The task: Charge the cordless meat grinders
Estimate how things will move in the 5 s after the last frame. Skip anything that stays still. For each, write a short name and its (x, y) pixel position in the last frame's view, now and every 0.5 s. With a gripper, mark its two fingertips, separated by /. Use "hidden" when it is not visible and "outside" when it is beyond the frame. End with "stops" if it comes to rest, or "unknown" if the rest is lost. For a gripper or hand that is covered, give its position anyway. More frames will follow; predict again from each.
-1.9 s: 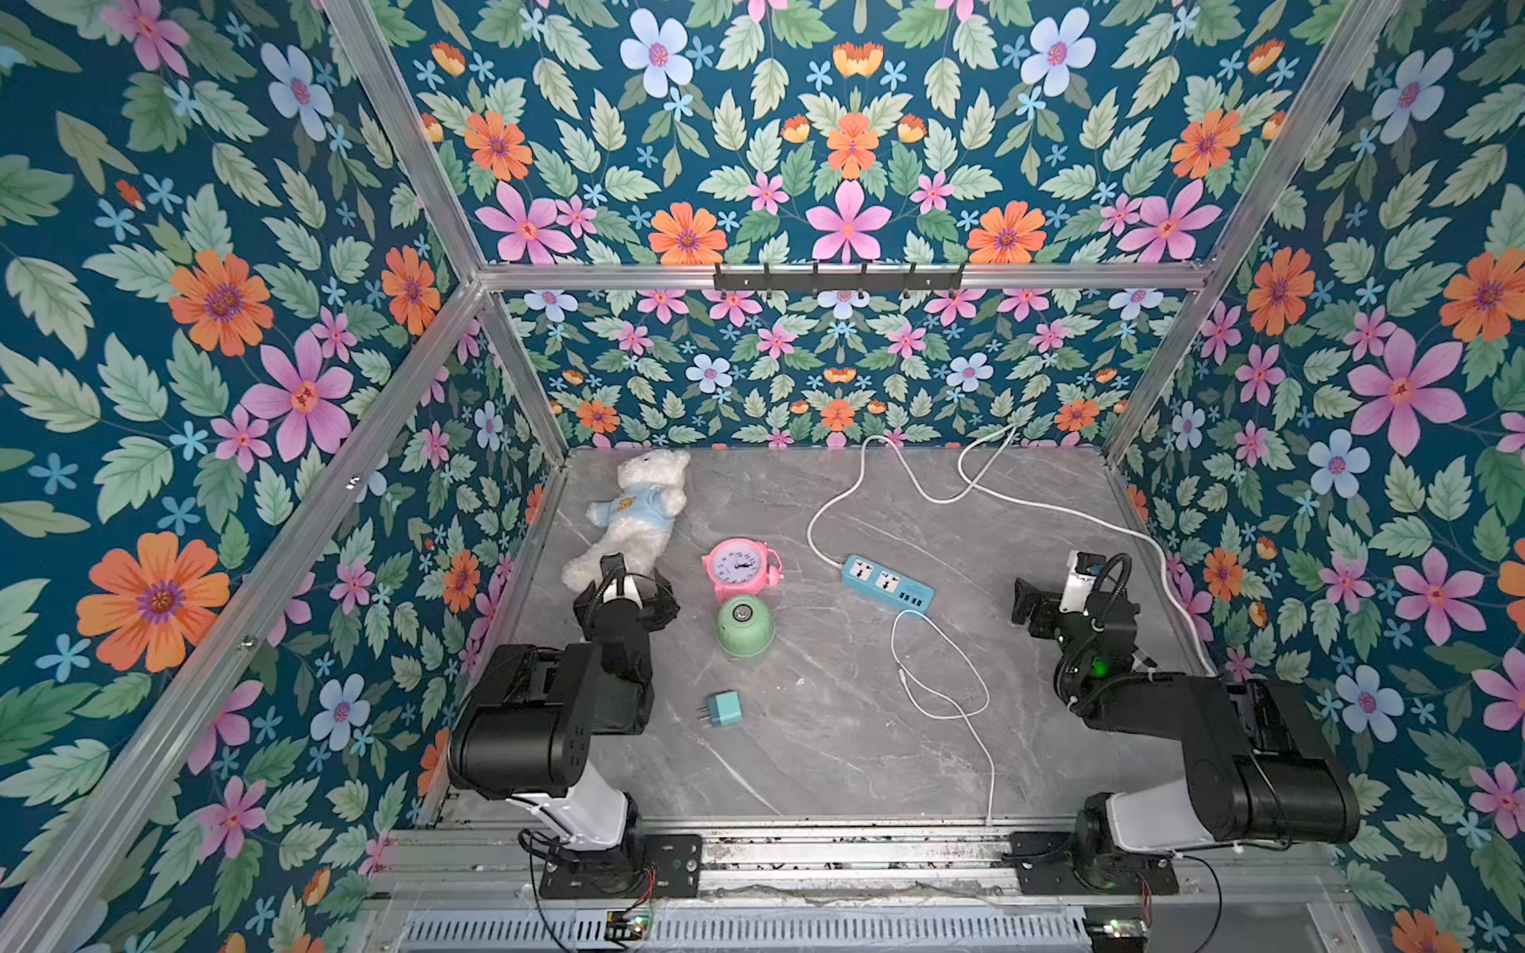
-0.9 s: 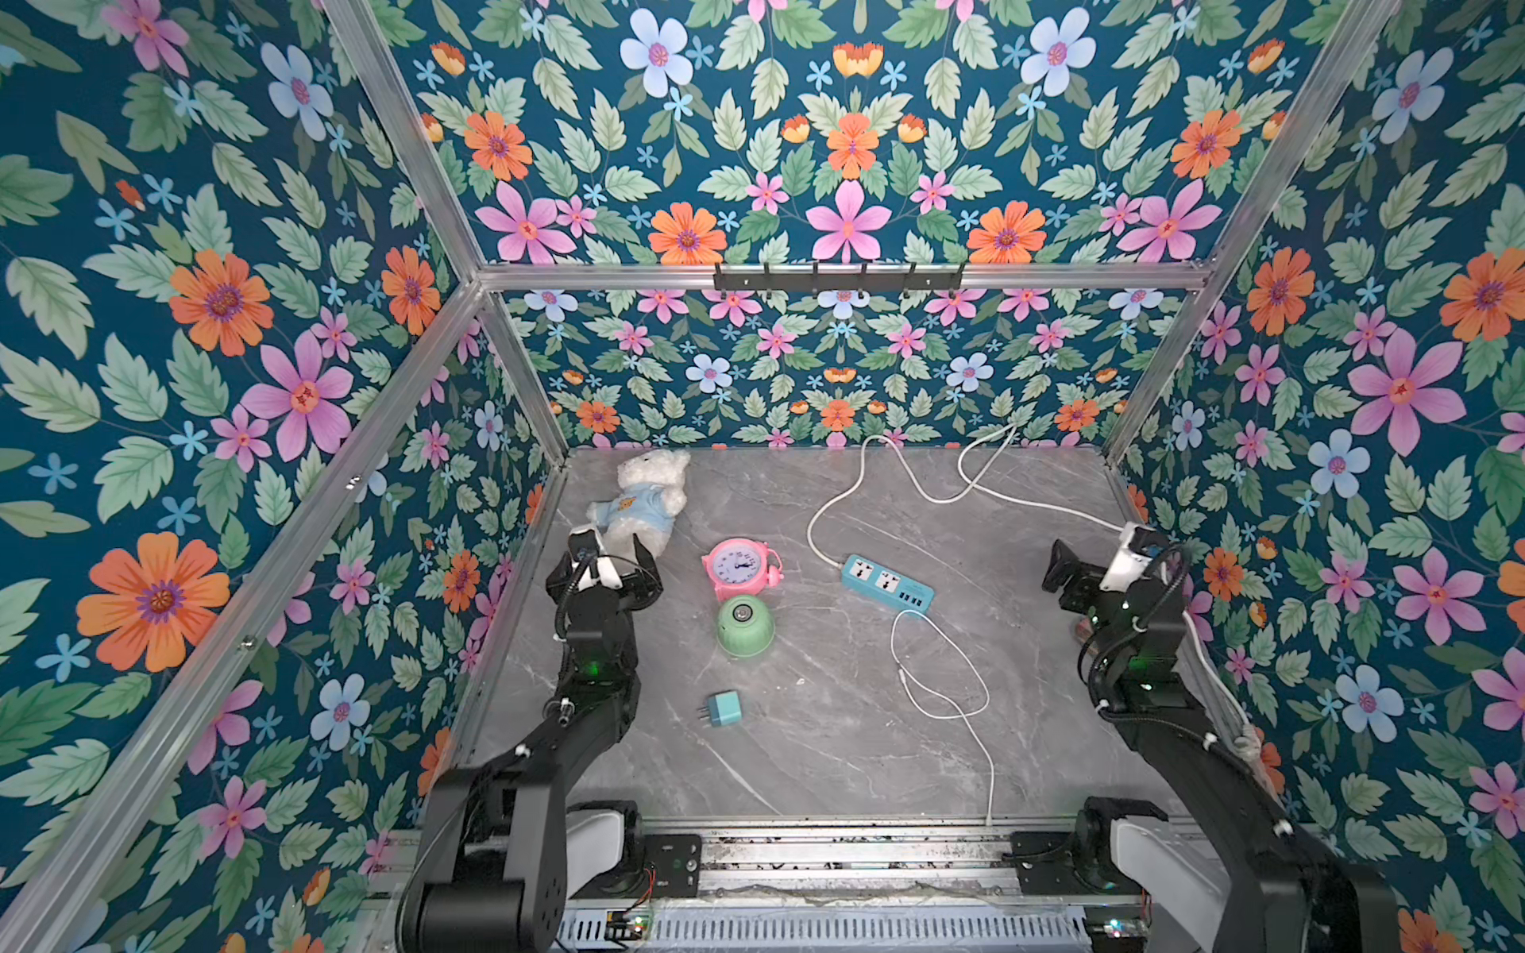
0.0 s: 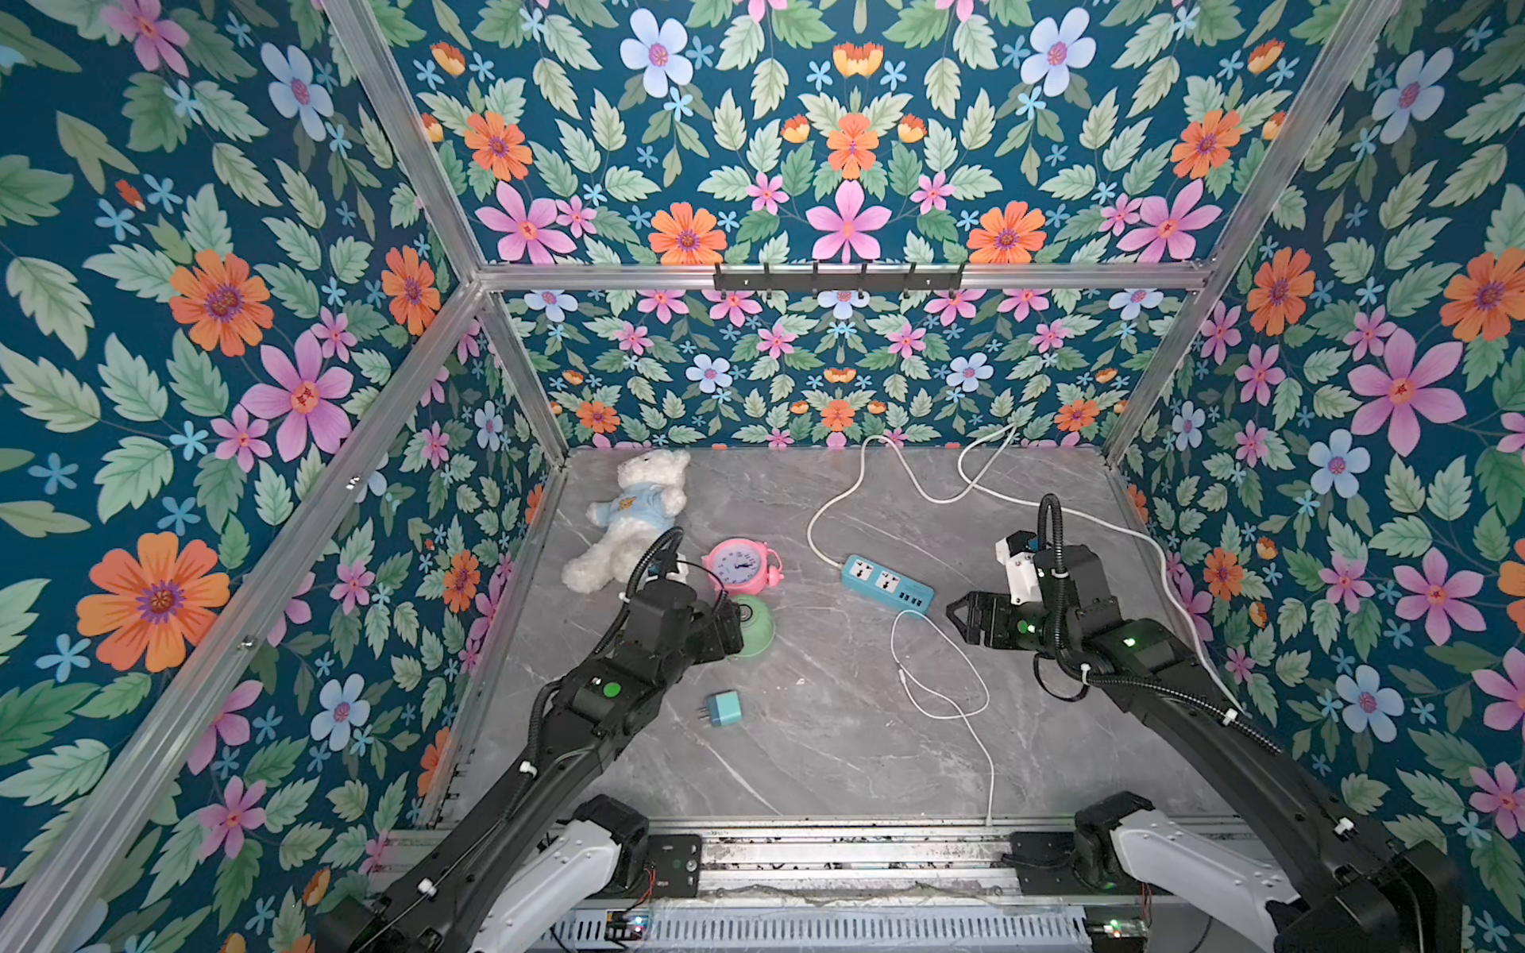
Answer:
teal USB charger plug: (724, 705) (724, 705) (724, 705) (724, 705) (731, 711) (769, 669) (813, 643) (828, 639) (886, 585) (909, 551) (899, 550)
robot's left gripper: (682, 618)/(735, 608) (708, 588)/(757, 624) (711, 693)/(730, 743) (710, 691)/(721, 737) (716, 704)/(721, 728) (749, 662)/(756, 687) (811, 633)/(824, 656) (820, 629)/(833, 652) (799, 586)/(841, 637) (716, 537)/(779, 533) (699, 537)/(762, 524)
robot's right gripper: (948, 611)/(990, 614) (959, 613)/(1001, 608) (968, 626)/(1012, 617) (974, 628)/(1018, 619) (976, 632)/(1021, 623) (934, 641)/(972, 638) (836, 635)/(867, 641) (819, 634)/(834, 638) (873, 597)/(883, 599) (905, 559)/(913, 553) (897, 557)/(902, 549)

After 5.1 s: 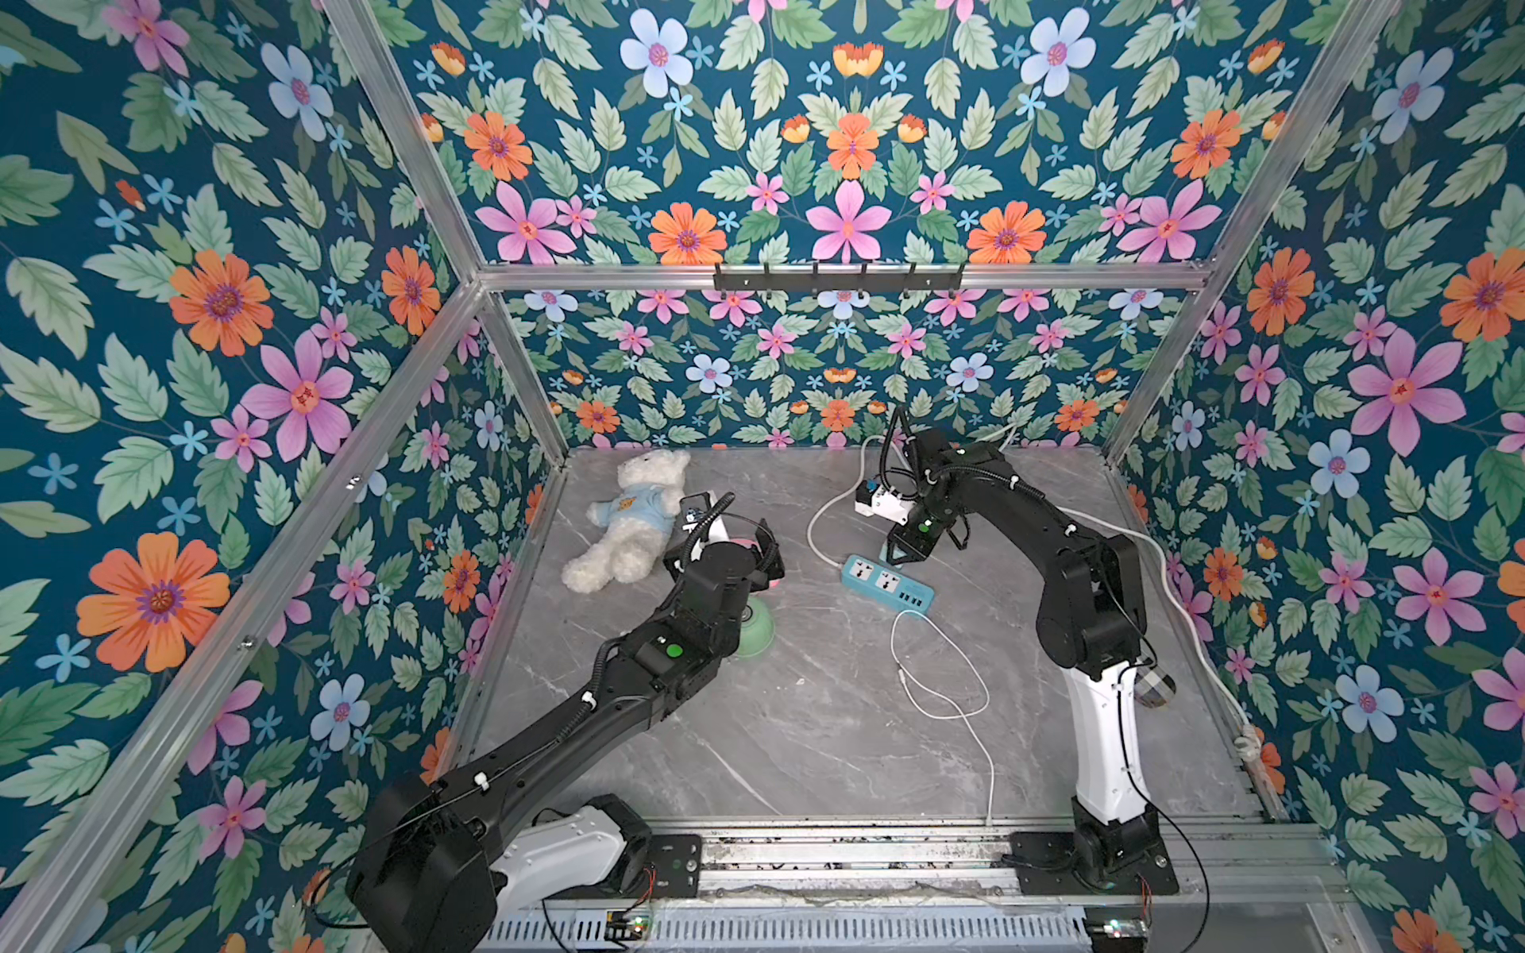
robot's left gripper: (699, 537)/(762, 524) (690, 537)/(753, 523) (687, 538)/(751, 523) (683, 541)/(746, 526) (679, 540)/(744, 525) (671, 544)/(734, 525) (665, 540)/(730, 522) (695, 539)/(756, 521) (700, 535)/(760, 517) (701, 528)/(762, 510) (812, 512)/(851, 558)
robot's right gripper: (893, 560)/(898, 551) (890, 568)/(894, 560) (893, 567)/(897, 558) (894, 570)/(899, 561) (900, 581)/(904, 573) (899, 589)/(904, 579) (881, 558)/(907, 525) (896, 690)/(920, 681) (900, 704)/(914, 699) (908, 700)/(908, 700) (909, 636)/(909, 636)

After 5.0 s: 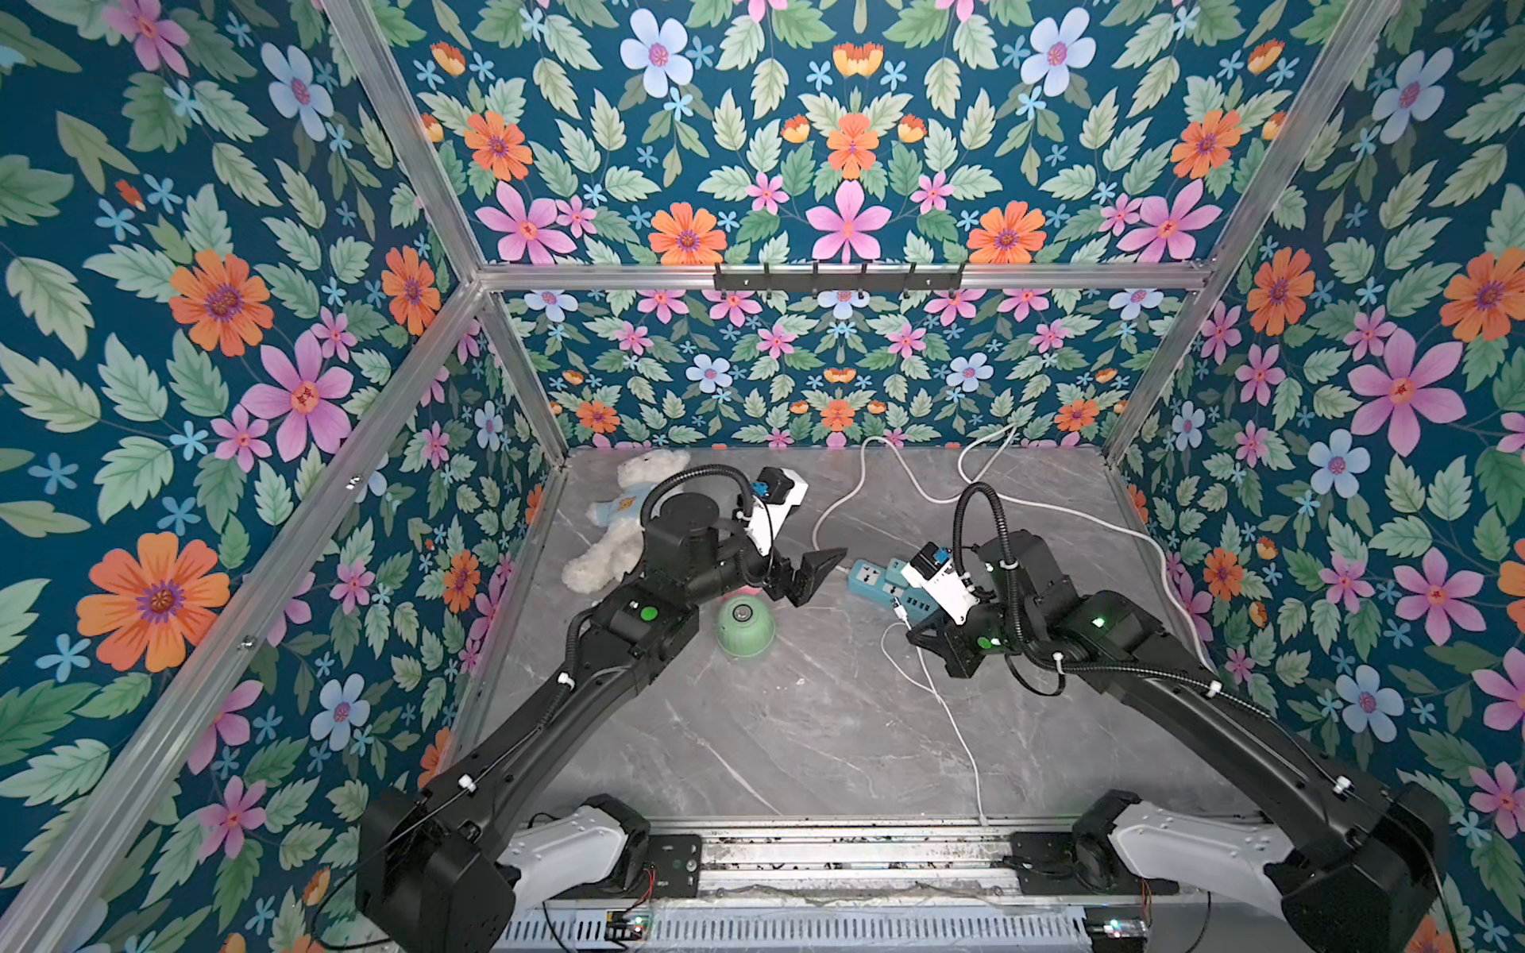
thin white charging cable: (934, 696) (917, 674) (896, 674) (896, 677) (910, 653) (932, 613) (947, 589) (948, 598) (948, 638) (980, 620) (984, 578)
robot's left gripper: (802, 506)/(846, 551) (870, 585)/(873, 625) (874, 604)/(874, 614) (874, 603)/(875, 605) (887, 579)/(887, 581) (906, 488)/(907, 490) (921, 469)/(921, 472) (920, 470)/(921, 473) (850, 461)/(890, 500) (841, 550)/(882, 577) (953, 519)/(982, 571)
robot's right gripper: (908, 637)/(908, 637) (893, 631)/(893, 631) (887, 630)/(887, 630) (881, 639)/(890, 608) (879, 608)/(885, 591) (915, 546)/(924, 524) (924, 491)/(926, 479) (925, 481)/(925, 481) (933, 511)/(933, 511) (957, 542)/(957, 542) (959, 465)/(960, 464)

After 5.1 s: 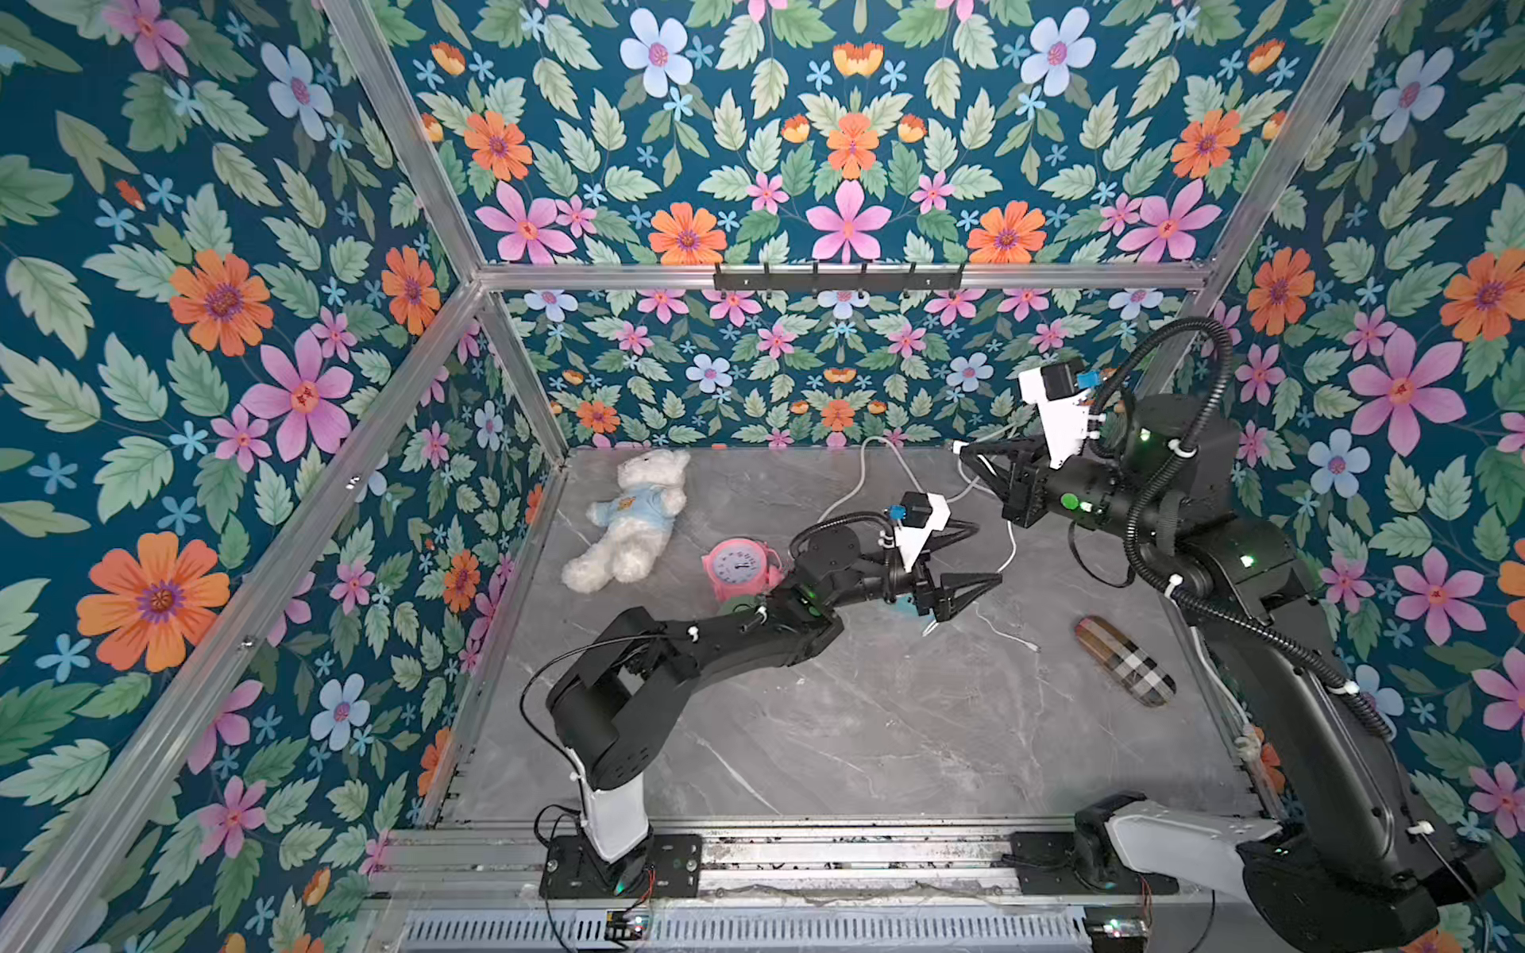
teal USB charger plug: hidden hidden (898, 572) (898, 572) (898, 572) (895, 590) (895, 609) stops
blue power strip: (893, 588) (893, 588) (893, 588) (893, 588) (893, 588) (892, 607) (894, 628) stops
thin white charging cable: (982, 567) (989, 548) (987, 562) (1015, 624) (1015, 629) (1018, 638) (1021, 655) (1017, 670) (1006, 676) stops
robot's left gripper: (976, 527)/(999, 574) (968, 603)/(974, 624) (910, 585)/(926, 629) (869, 526)/(874, 566) (873, 557)/(869, 594) (868, 583)/(864, 602) (876, 622)/(868, 646) (888, 577)/(881, 626) (798, 499)/(846, 534) (755, 495)/(811, 515) (747, 495)/(804, 512)
robot's right gripper: (964, 451)/(965, 450) (998, 393)/(999, 393) (1004, 434)/(1006, 434) (979, 515)/(980, 515) (971, 519)/(971, 519) (970, 529)/(971, 528) (952, 570)/(952, 570) (958, 596)/(959, 596) (914, 596)/(915, 596) stops

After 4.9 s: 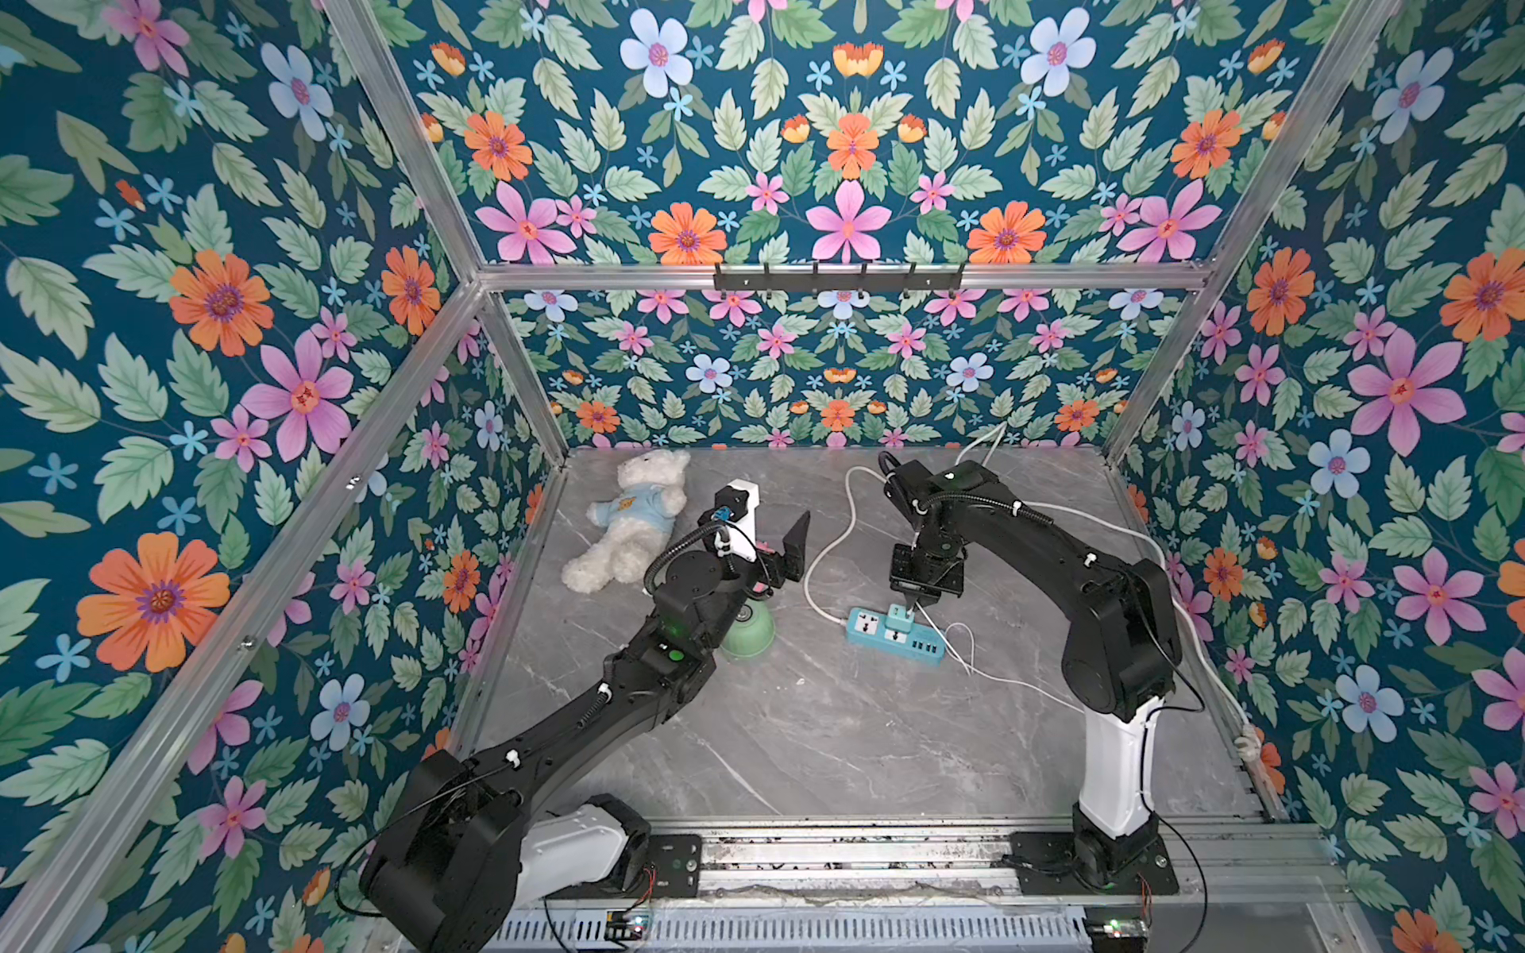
robot's left gripper: (748, 496)/(805, 513) (745, 498)/(803, 515) (743, 500)/(800, 516) (740, 504)/(798, 519) (738, 495)/(796, 511) (736, 499)/(795, 512) (729, 498)/(787, 510) (731, 497)/(789, 510) (865, 547)/(902, 582) (890, 635)/(929, 643) (929, 660)/(957, 659)
robot's right gripper: (912, 608)/(913, 608) (912, 604)/(913, 604) (909, 608)/(909, 609) (909, 613)/(910, 613) (881, 575)/(930, 583) (1037, 677)/(1067, 712) (1022, 682)/(1032, 702) (1022, 682)/(1027, 694) (1027, 576)/(1051, 592) (1065, 571)/(1097, 582) (1077, 580)/(1110, 592)

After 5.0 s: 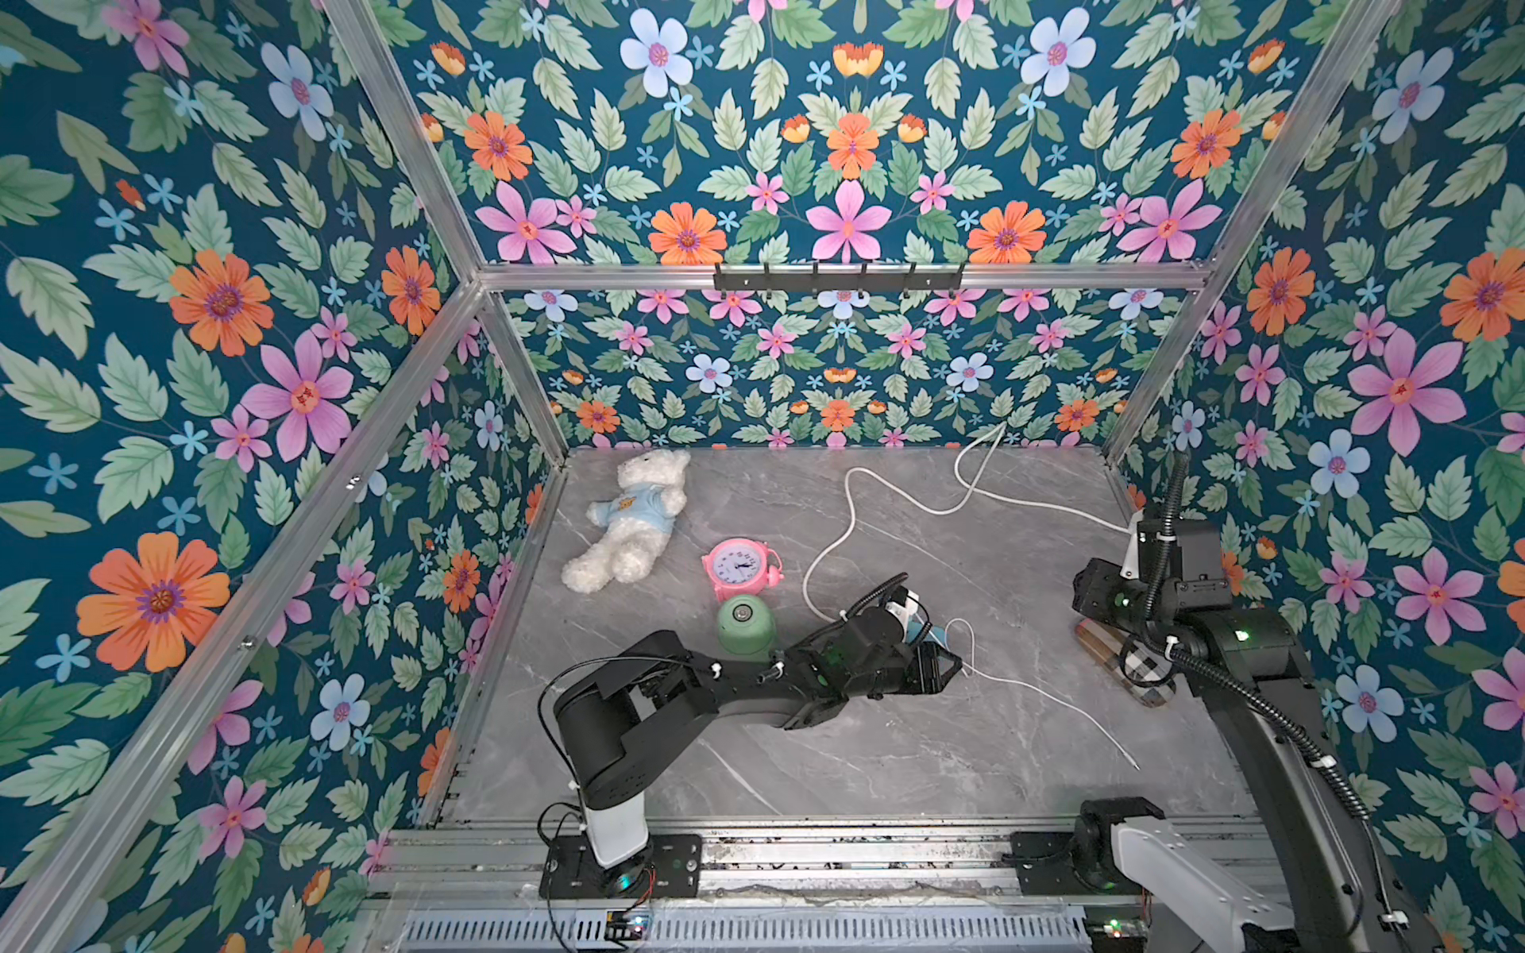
thin white charging cable: (1006, 679) (1006, 679) (1006, 676) (1003, 671) (998, 659) (977, 646) (953, 663) (953, 665) (951, 668) (938, 680) (937, 703)
robot's left gripper: (929, 660)/(957, 659) (949, 639)/(949, 639) (933, 607)/(934, 607) (931, 604)/(932, 603) (930, 606)/(930, 606) (880, 615)/(908, 603) (889, 671)/(919, 698) (921, 702)/(940, 737) (926, 715)/(926, 716) (914, 708)/(915, 710) (907, 728)/(907, 729)
robot's right gripper: (1077, 580)/(1110, 592) (1065, 583)/(1097, 593) (990, 656)/(1009, 640) (981, 666)/(991, 649) (981, 662)/(981, 662) (981, 618)/(981, 618) (979, 618)/(979, 618) (982, 613)/(982, 613) (985, 620)/(985, 620) (981, 603)/(1001, 597) (924, 705)/(923, 678)

